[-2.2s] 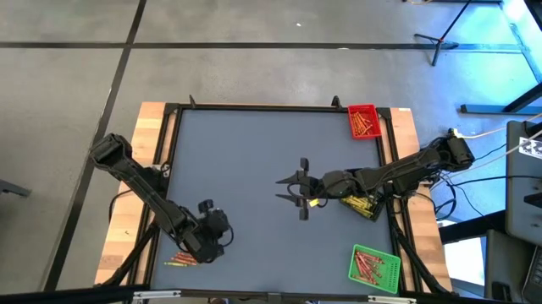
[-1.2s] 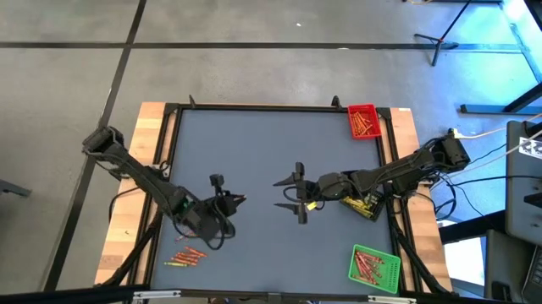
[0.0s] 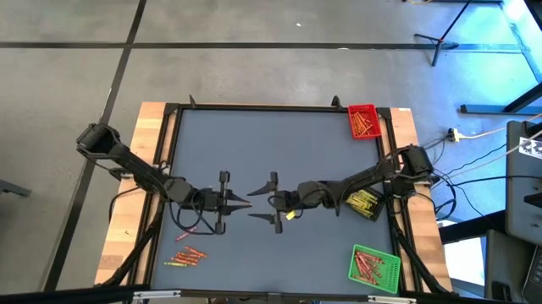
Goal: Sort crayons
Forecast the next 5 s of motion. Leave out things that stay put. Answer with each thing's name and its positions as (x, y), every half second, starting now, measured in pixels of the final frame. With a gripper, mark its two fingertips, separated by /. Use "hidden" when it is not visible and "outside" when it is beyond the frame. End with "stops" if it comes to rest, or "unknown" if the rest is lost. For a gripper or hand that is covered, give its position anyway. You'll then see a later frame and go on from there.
orange crayon: (243, 205) (245, 205) (258, 201) hidden hidden hidden hidden hidden hidden hidden (362, 117)
robot's left gripper: (252, 204)/(252, 205) (252, 204)/(252, 205) (252, 200)/(252, 206) (250, 191)/(251, 199) stops
robot's right gripper: (249, 214)/(248, 196) (246, 206)/(246, 205) (249, 201)/(249, 199) (287, 166)/(288, 164) (335, 129)/(336, 128) (355, 116)/(357, 115) (360, 123)/(362, 122) (357, 123)/(360, 122) (349, 117)/(359, 113) (312, 123)/(320, 116) (284, 159)/(289, 148)

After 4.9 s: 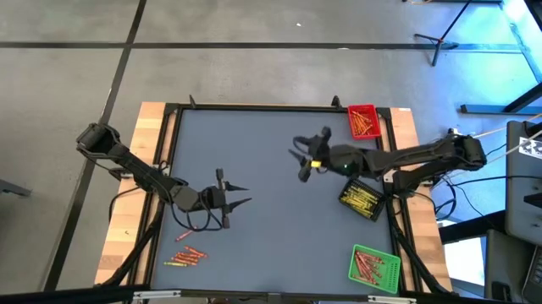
pinkish red crayon: (185, 235) (185, 235) (185, 235) (185, 235) (185, 235) (185, 235) hidden hidden hidden (239, 204) (252, 212)
robot's left gripper: (250, 191)/(251, 198) (250, 193)/(251, 201) (237, 209)/(237, 216) (209, 198)/(211, 205) (196, 201)/(199, 207) (193, 225)/(195, 231) (193, 227)/(195, 233) (198, 226)/(198, 226) (219, 211)/(219, 212) (242, 200)/(243, 200) (262, 212)/(262, 213)
robot's right gripper: (289, 149)/(295, 139) (272, 172)/(276, 161) (271, 187)/(273, 175) (271, 188)/(273, 176) (271, 188)/(273, 176) (272, 189)/(274, 176) (272, 189)/(273, 176) (272, 189)/(274, 177) (272, 191)/(275, 176) (273, 206)/(272, 188) (267, 214)/(264, 196)

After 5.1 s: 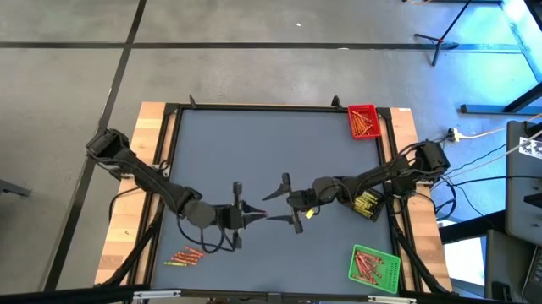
pinkish red crayon: (257, 215) (259, 208) (261, 208) (269, 208) (287, 207) (316, 215) (340, 238) (366, 263) stops
robot's left gripper: (267, 213)/(267, 214) (268, 208)/(268, 208) (268, 208)/(268, 209) (268, 208)/(267, 216) (246, 207)/(248, 216) (245, 210)/(246, 218) (245, 209)/(246, 218) (250, 203)/(251, 211) (250, 201)/(252, 210) (235, 237)/(232, 245) (214, 251)/(212, 259)
robot's right gripper: (267, 218)/(263, 200) (268, 222)/(263, 205) (264, 211)/(264, 210) (264, 211)/(264, 210) (273, 206)/(273, 205) (310, 217)/(310, 216) (342, 243)/(342, 243) (370, 270)/(370, 268) (356, 258)/(360, 250) (308, 221)/(308, 211) (295, 215)/(295, 205)

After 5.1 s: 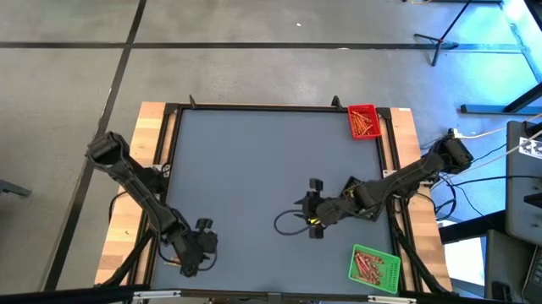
orange crayon: hidden hidden hidden hidden (237, 224) (242, 221) (251, 216) (268, 220) (288, 226) (308, 231) hidden
robot's left gripper: (212, 251)/(210, 258) (208, 252)/(205, 259) (207, 253)/(206, 255) (212, 248)/(212, 248) (242, 235)/(242, 236) (252, 224)/(252, 224) (259, 219)/(259, 219) (260, 219)/(260, 220) (249, 208)/(249, 217) (245, 205)/(246, 214) (248, 199)/(249, 208)
robot's right gripper: (295, 215)/(295, 205) (295, 217)/(295, 207) (295, 217)/(295, 207) (294, 217)/(294, 208) (283, 219)/(284, 206) (264, 229)/(264, 211) (256, 223)/(255, 205) (253, 216)/(253, 215) (261, 213)/(261, 211) (305, 230)/(305, 228) (354, 261)/(354, 259)

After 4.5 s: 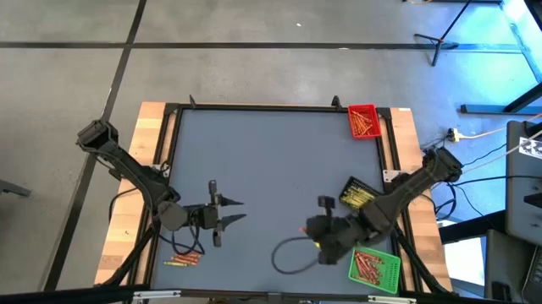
orange crayon: (308, 231) hidden hidden hidden hidden hidden hidden hidden hidden (361, 121) (361, 121)
robot's left gripper: (245, 205)/(246, 214) (248, 199)/(249, 208) (250, 192)/(252, 201) (251, 191)/(252, 201) (250, 193)/(251, 202) (250, 193)/(251, 202) (249, 193)/(251, 203) (249, 193)/(251, 203) (250, 194)/(251, 204) (237, 218)/(235, 227) (207, 230)/(206, 239)
robot's right gripper: (305, 230)/(305, 228) (354, 261)/(354, 259) (364, 262)/(365, 260) (346, 218)/(347, 216) (346, 178)/(347, 176) (349, 141)/(351, 140) (353, 118)/(354, 117) (353, 116)/(356, 115) (348, 116)/(355, 113) (305, 145)/(310, 138) (282, 179)/(285, 170)

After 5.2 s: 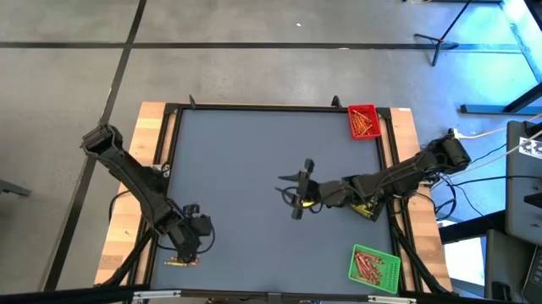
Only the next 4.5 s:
red-orange crayon: hidden hidden (190, 255) hidden hidden hidden (252, 217) (264, 205) (279, 189) (294, 174)
robot's left gripper: (202, 235)/(201, 244) (199, 251)/(198, 258) (199, 249)/(197, 256) (199, 250)/(198, 251) (215, 247)/(215, 247) (245, 223)/(245, 223) (260, 220)/(260, 221) (262, 218)/(262, 218) (261, 218)/(261, 220) (247, 201)/(249, 209)
robot's right gripper: (276, 187)/(279, 177) (274, 193)/(276, 183) (274, 193)/(276, 183) (274, 193)/(276, 183) (273, 195)/(275, 184) (273, 209)/(272, 192) (267, 216)/(266, 200) (255, 223)/(253, 209) (254, 216)/(254, 215) (285, 174)/(285, 172)

